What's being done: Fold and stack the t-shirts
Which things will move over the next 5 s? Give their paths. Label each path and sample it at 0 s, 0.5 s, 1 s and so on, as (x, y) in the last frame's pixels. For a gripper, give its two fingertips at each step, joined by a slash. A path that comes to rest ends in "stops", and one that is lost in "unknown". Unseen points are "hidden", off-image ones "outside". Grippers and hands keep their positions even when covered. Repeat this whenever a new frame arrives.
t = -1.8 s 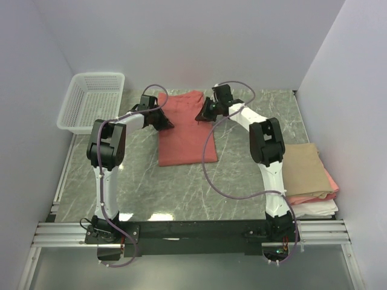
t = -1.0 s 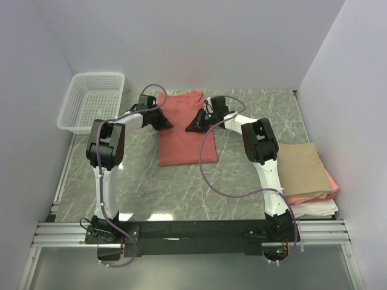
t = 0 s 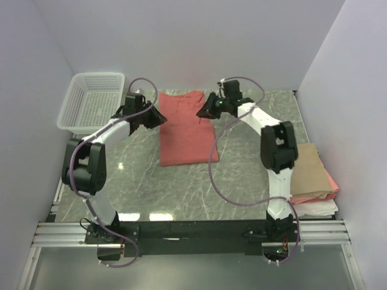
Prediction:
red t-shirt: (186, 129) (186, 129) (186, 129) (186, 129) (186, 130) (185, 131) (185, 143) (186, 155) (186, 153) (184, 144) (183, 138)
robot's left gripper: (165, 122)/(167, 120) (175, 153)/(175, 153) (166, 160)/(166, 160) (157, 164)/(161, 161) (160, 164)/(163, 161) (164, 163)/(164, 163) (161, 178)/(161, 178) (158, 188)/(158, 188) (159, 173)/(159, 173) (157, 145)/(157, 145) (159, 120)/(159, 120)
robot's right gripper: (197, 115)/(198, 116) (203, 152)/(205, 153) (214, 158)/(215, 159) (217, 161)/(221, 163) (216, 159)/(219, 162) (214, 162)/(214, 162) (219, 173)/(219, 173) (220, 188)/(220, 188) (219, 171)/(219, 171) (211, 142)/(211, 142) (209, 120)/(209, 120)

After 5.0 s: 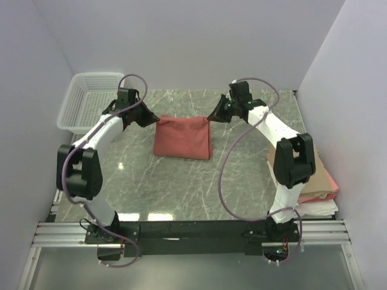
red t-shirt: (183, 138) (182, 134) (182, 134) (182, 134) (182, 134) (182, 134) (183, 135) (184, 135) (185, 135) (201, 135) (232, 130)
robot's left gripper: (159, 119)/(159, 119) (159, 114)/(160, 113) (154, 108)/(154, 107) (177, 144)/(177, 144) (176, 146)/(176, 146) (178, 143)/(178, 143) (191, 146)/(191, 146) (193, 146)/(193, 146) (193, 145)/(193, 145) (185, 132)/(185, 132) (178, 134)/(178, 134)
robot's right gripper: (208, 119)/(208, 119) (207, 115)/(208, 115) (210, 114)/(214, 117) (189, 139)/(193, 141) (199, 143)/(202, 145) (203, 133)/(209, 136) (204, 133)/(212, 137) (198, 133)/(206, 136) (198, 136)/(198, 136) (219, 136)/(219, 136) (251, 128)/(251, 128)

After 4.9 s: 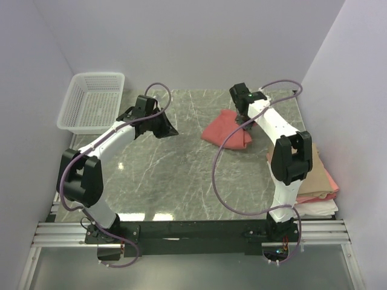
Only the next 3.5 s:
red t-shirt: (228, 130) (259, 130) (280, 131) (287, 135) (294, 139) (295, 166) stops
robot's left gripper: (178, 133)/(178, 133) (178, 136)/(178, 136) (177, 138)/(177, 138) (177, 139)/(177, 139) (176, 143)/(176, 143) (179, 153)/(179, 153) (178, 148)/(178, 148) (154, 135)/(155, 135)
robot's right gripper: (247, 129)/(247, 129) (275, 130)/(275, 130) (295, 114)/(295, 114) (303, 107)/(303, 107) (307, 124)/(307, 124) (310, 150)/(319, 164) (278, 137)/(292, 151) (222, 136)/(239, 142)

